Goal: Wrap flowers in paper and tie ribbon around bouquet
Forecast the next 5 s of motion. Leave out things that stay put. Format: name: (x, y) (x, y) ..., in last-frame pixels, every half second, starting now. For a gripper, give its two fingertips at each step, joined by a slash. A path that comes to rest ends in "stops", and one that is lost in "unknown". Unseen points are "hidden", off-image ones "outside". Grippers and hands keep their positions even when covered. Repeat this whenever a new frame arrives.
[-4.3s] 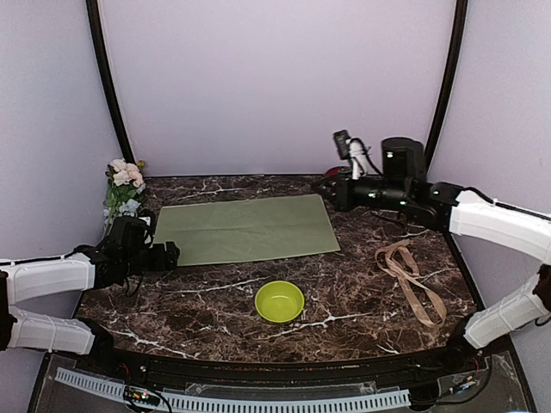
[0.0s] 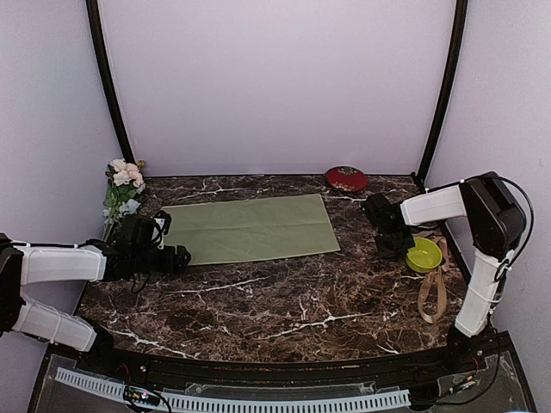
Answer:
green and peach wrapping paper: (247, 229) (247, 229) (247, 229) (241, 230) (238, 229) (238, 228) (242, 229) (251, 231) (263, 240) (275, 249) (277, 251)
robot's left gripper: (164, 254)/(190, 257) (167, 256)/(192, 258) (167, 261)/(196, 263) (170, 264)/(198, 266) (172, 260)/(200, 263) (172, 260)/(200, 263) (173, 260)/(201, 262) (187, 249)/(213, 252) (221, 222)/(244, 225) (232, 190)/(252, 190) (288, 213)/(310, 219)
robot's right gripper: (397, 249)/(397, 249) (334, 232)/(355, 229) (325, 236)/(340, 242) (322, 245)/(322, 245) (303, 245)/(306, 248) (309, 243)/(317, 247) (311, 245)/(311, 245) (313, 234)/(313, 234) (296, 285)/(296, 285) (300, 299)/(300, 299) (298, 301)/(298, 301)

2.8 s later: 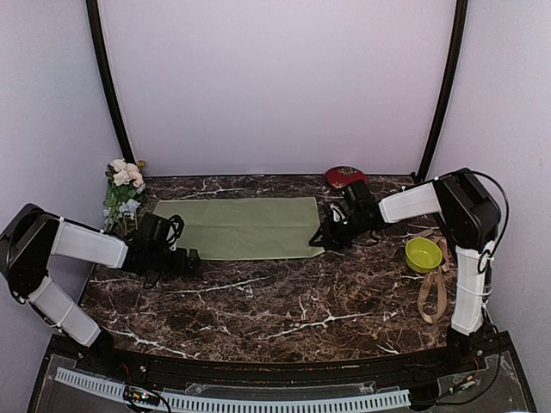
green and peach wrapping paper: (238, 229) (247, 228) (259, 237) (271, 246) (277, 251) (278, 251) (280, 253) (282, 254) (281, 251) (279, 247) (277, 242)
robot's left gripper: (173, 260)/(201, 262) (178, 255)/(205, 257) (212, 238)/(236, 241) (203, 199)/(224, 197) (286, 216)/(305, 222) (287, 224)/(305, 228) (284, 231)/(285, 231) (278, 234)/(278, 234) (277, 231)/(277, 232) (276, 217)/(276, 217) (274, 214)/(274, 215)
robot's right gripper: (310, 244)/(315, 246) (316, 243)/(316, 243) (304, 247)/(304, 247) (302, 295)/(302, 295) (298, 301)/(298, 300) (298, 301)/(298, 301) (297, 291)/(313, 246) (358, 225)/(382, 234) (366, 265)/(380, 288) (355, 261)/(365, 289) (349, 263)/(353, 274)

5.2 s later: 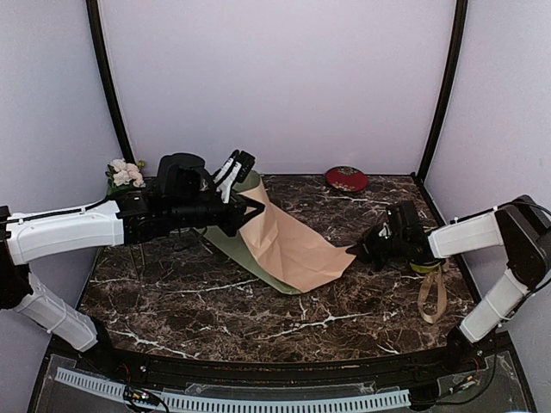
green and peach wrapping paper: (275, 239) (274, 232) (272, 226) (240, 171) (243, 131) (250, 184) (263, 244) (266, 253) (266, 259) (271, 262) (275, 263)
robot's left gripper: (263, 207)/(263, 208) (211, 176)/(212, 176) (200, 237)/(200, 237) (185, 185)/(186, 185) (135, 109)/(135, 109) (209, 255)/(210, 256) (206, 296)/(217, 306) (202, 255)/(223, 267) (227, 285)/(242, 299) (238, 292)/(252, 306) (226, 239)/(246, 249)
robot's right gripper: (348, 250)/(348, 250) (357, 158)/(357, 158) (360, 189)/(360, 189) (318, 119)/(318, 118) (315, 55)/(315, 55) (345, 176)/(345, 176) (362, 221)/(362, 221) (361, 223)/(361, 223) (371, 230)/(371, 230) (385, 229)/(390, 229) (378, 205)/(399, 207)

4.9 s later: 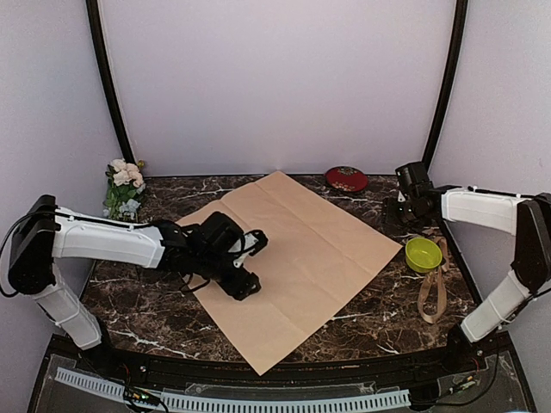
blue flower stem: (127, 223) (127, 223) (128, 223) (131, 220) (138, 201) (191, 164) (246, 136) (278, 151) (282, 164) (281, 183) (279, 202)
white flower stem: (116, 198) (116, 198) (116, 198) (116, 198) (114, 197) (124, 202) (132, 206) stops
robot's left gripper: (240, 271)/(258, 287) (136, 214)/(153, 208) (122, 241)/(136, 231) (133, 240)/(134, 239) (127, 218)/(128, 217) (153, 185)/(153, 184) (227, 197)/(228, 198) (258, 208)/(259, 208) (216, 219)/(238, 219) (215, 267)/(236, 268) (222, 270)/(242, 271)
robot's right gripper: (382, 214)/(405, 217) (364, 209)/(382, 209) (359, 214)/(377, 213) (359, 214)/(377, 213) (362, 210)/(381, 209) (355, 202)/(374, 201) (274, 169)/(285, 164) (257, 162)/(257, 161) (273, 169)/(273, 169) (272, 207)/(273, 207) (271, 212)/(273, 213)

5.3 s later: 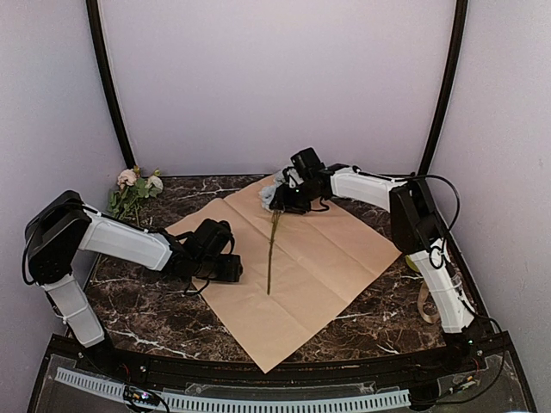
large pink flower stem: (117, 208) (117, 208) (117, 208) (117, 208) (116, 208) (129, 156) (199, 120) (253, 125) (260, 150) (264, 182) (265, 209)
robot's left gripper: (223, 270)/(243, 271) (196, 222)/(221, 219) (107, 203)/(128, 196) (101, 225)/(119, 226) (108, 234)/(109, 234) (117, 194)/(118, 194) (219, 164)/(220, 164) (264, 189)/(264, 190) (255, 191)/(264, 194) (204, 236)/(219, 230) (203, 262)/(219, 258)
robot's right gripper: (272, 207)/(284, 210) (290, 179)/(308, 179) (296, 201)/(313, 199) (293, 212)/(309, 208) (292, 221)/(308, 216) (288, 218)/(304, 214) (267, 162)/(273, 160) (249, 156)/(250, 156) (245, 156)/(246, 156) (253, 208)/(254, 209) (262, 214)/(262, 214)

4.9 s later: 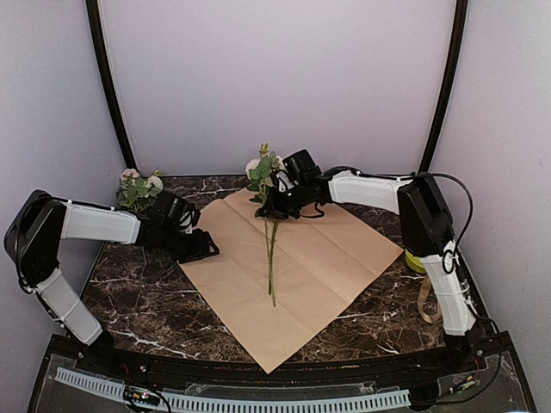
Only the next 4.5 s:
large pink flower stem: (267, 206) (261, 218) stops
white flower stem: (132, 206) (132, 206) (132, 206) (132, 206) (132, 206) (134, 206) (131, 211) (157, 137) (223, 135) (258, 141)
robot's left gripper: (204, 257)/(219, 252) (204, 263)/(219, 259) (177, 222)/(196, 217) (118, 205)/(138, 198) (116, 211)/(137, 205) (126, 214)/(133, 212) (129, 208)/(130, 208) (160, 135)/(161, 135) (236, 131)/(237, 131) (241, 139)/(248, 138)
robot's right gripper: (261, 214)/(262, 215) (262, 215)/(269, 218) (272, 191)/(282, 193) (281, 199)/(291, 199) (286, 214)/(296, 213) (286, 220)/(296, 219) (287, 222)/(297, 221) (276, 205)/(286, 204) (233, 189)/(243, 185) (243, 189)/(243, 189)

